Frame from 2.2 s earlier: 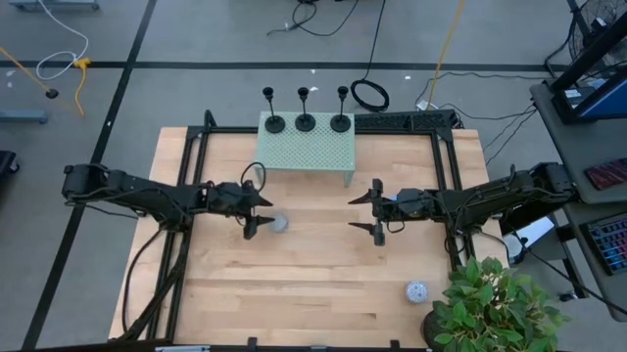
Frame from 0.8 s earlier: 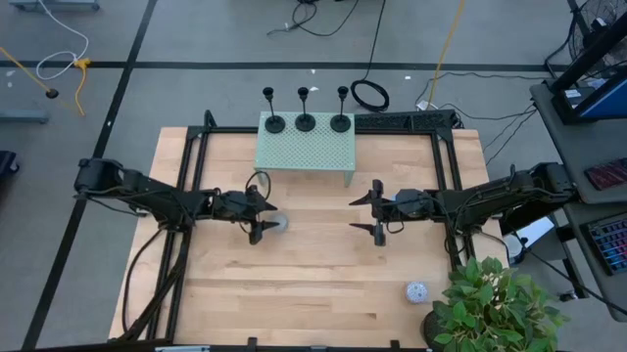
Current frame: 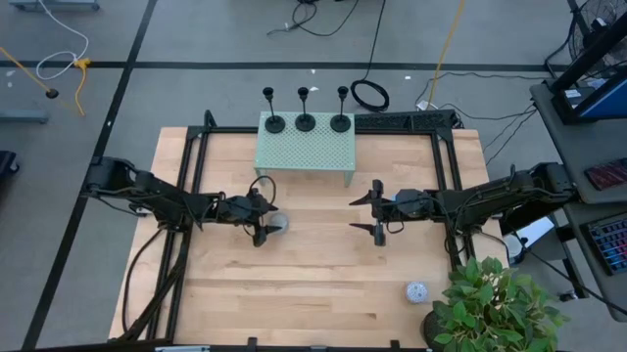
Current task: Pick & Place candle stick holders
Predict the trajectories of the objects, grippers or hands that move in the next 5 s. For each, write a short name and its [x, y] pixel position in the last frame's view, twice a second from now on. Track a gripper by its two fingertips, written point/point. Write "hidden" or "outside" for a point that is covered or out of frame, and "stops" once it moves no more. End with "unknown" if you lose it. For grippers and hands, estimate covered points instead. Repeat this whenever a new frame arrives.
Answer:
grey round candle: [278, 223] [278, 223] [278, 223] [279, 222] [282, 218] [285, 211] [294, 204] [304, 189] [308, 164] [305, 154] [303, 151]
robot's left gripper: [278, 210]/[281, 228] [280, 214]/[283, 233] [279, 215]/[282, 234] [281, 217]/[284, 233] [285, 210]/[289, 228] [287, 204]/[292, 221] [298, 197]/[303, 215] [309, 182]/[315, 201] [310, 156]/[319, 173] [302, 146]/[312, 161] [299, 144]/[311, 160]

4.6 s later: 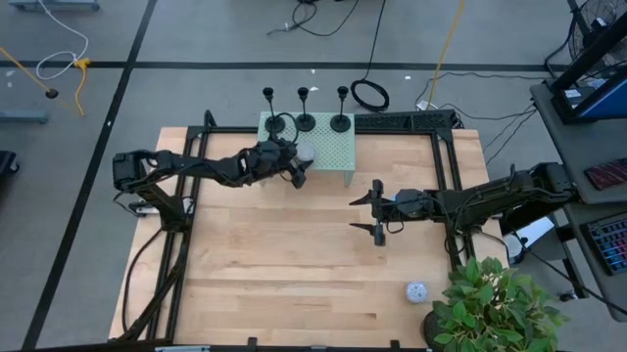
grey round candle: [305, 153] [303, 151] [303, 151] [294, 149] [288, 147] [282, 147] stops
robot's left gripper: [302, 146]/[312, 161] [299, 144]/[311, 159] [299, 143]/[311, 160] [290, 140]/[303, 156] [281, 143]/[293, 155] [272, 145]/[284, 158] [269, 143]/[280, 155] [271, 148]/[281, 164] stops
robot's right gripper: [349, 222]/[350, 204] [349, 222]/[350, 204] [349, 222]/[350, 205] [349, 222]/[350, 205] [349, 222]/[350, 205] [349, 222]/[350, 205] [350, 222]/[350, 204] [373, 220]/[375, 203] [383, 212]/[389, 196] [387, 206]/[398, 190] [394, 206]/[406, 192]

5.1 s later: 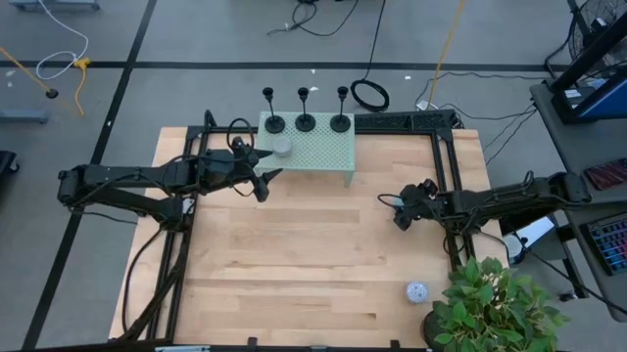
blue round candle: [398, 205] [398, 205] [398, 206] [399, 208] [400, 210] [396, 208] [393, 207] [392, 206] [384, 192] [356, 170] [334, 158]
robot's right gripper: [394, 206]/[406, 192] [391, 204]/[404, 192] [381, 205]/[389, 194] [384, 212]/[392, 196] [398, 219]/[407, 204] [390, 215]/[399, 201] [387, 214]/[395, 199] [387, 213]/[395, 200] [372, 200]/[378, 185] [354, 178]/[362, 160] [316, 164]/[325, 147]

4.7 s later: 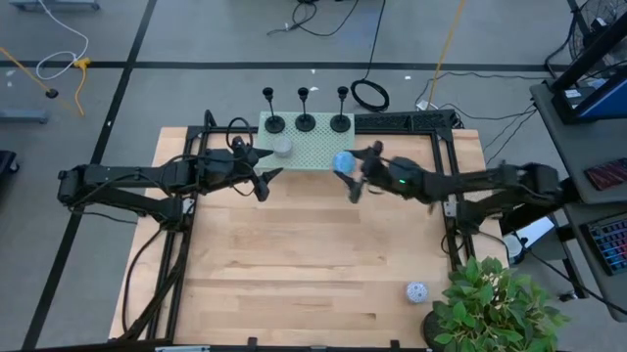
blue round candle: [343, 162] [329, 156] [315, 150] stops
robot's right gripper: [336, 170]/[346, 153] [309, 163]/[317, 146] [307, 157]/[315, 141] [306, 156]/[314, 139] [306, 157]/[315, 138] [306, 154]/[316, 134] [333, 199]/[335, 177] [379, 256]/[371, 236] [426, 288]/[406, 274] [433, 299]/[409, 288] [433, 302]/[410, 290]

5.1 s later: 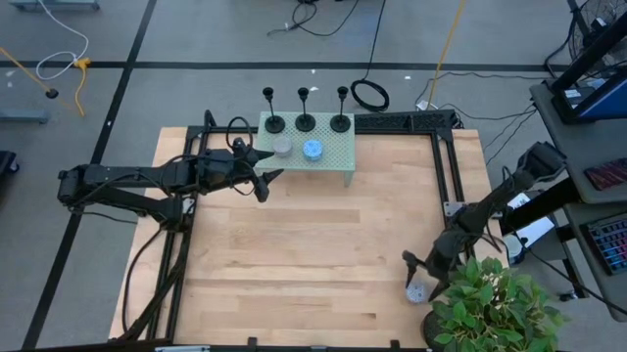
lavender round candle: [416, 291] [410, 287] [403, 282] [383, 259] [365, 238] [360, 234] [360, 234] [360, 233] [362, 231] [365, 229] [365, 228]
robot's right gripper: [430, 302]/[409, 289] [429, 304]/[408, 293] [414, 296]/[396, 282] [389, 271]/[379, 252] [367, 239]/[366, 218] [362, 226]/[365, 205] [362, 226]/[365, 207] [349, 235]/[352, 216] [353, 238]/[357, 220] stops

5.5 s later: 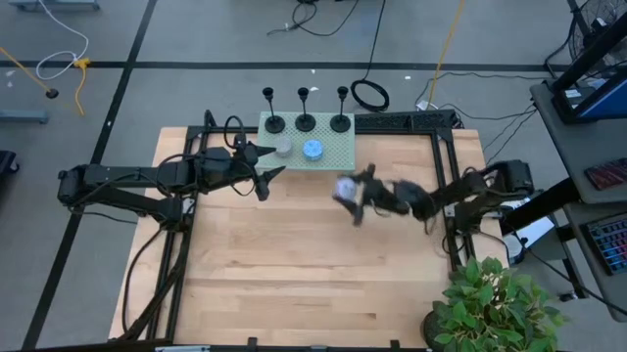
lavender round candle: [345, 189] [337, 154] stops
robot's left gripper: [276, 149]/[285, 165] [276, 149]/[285, 166] [277, 150]/[285, 166] [277, 150]/[285, 166] [256, 150]/[259, 157] [247, 167]/[247, 167] [260, 180]/[260, 180] [257, 183]/[258, 184] [258, 186]/[259, 188] [255, 191]/[256, 192] [249, 191]/[249, 192]
robot's right gripper: [334, 200]/[338, 183] [325, 159]/[334, 145] [325, 157]/[335, 141] [327, 147]/[338, 128] [365, 170]/[367, 161] [389, 180]/[389, 180] [395, 189]/[395, 189] [394, 190]/[394, 190] [392, 197]/[392, 197] stops

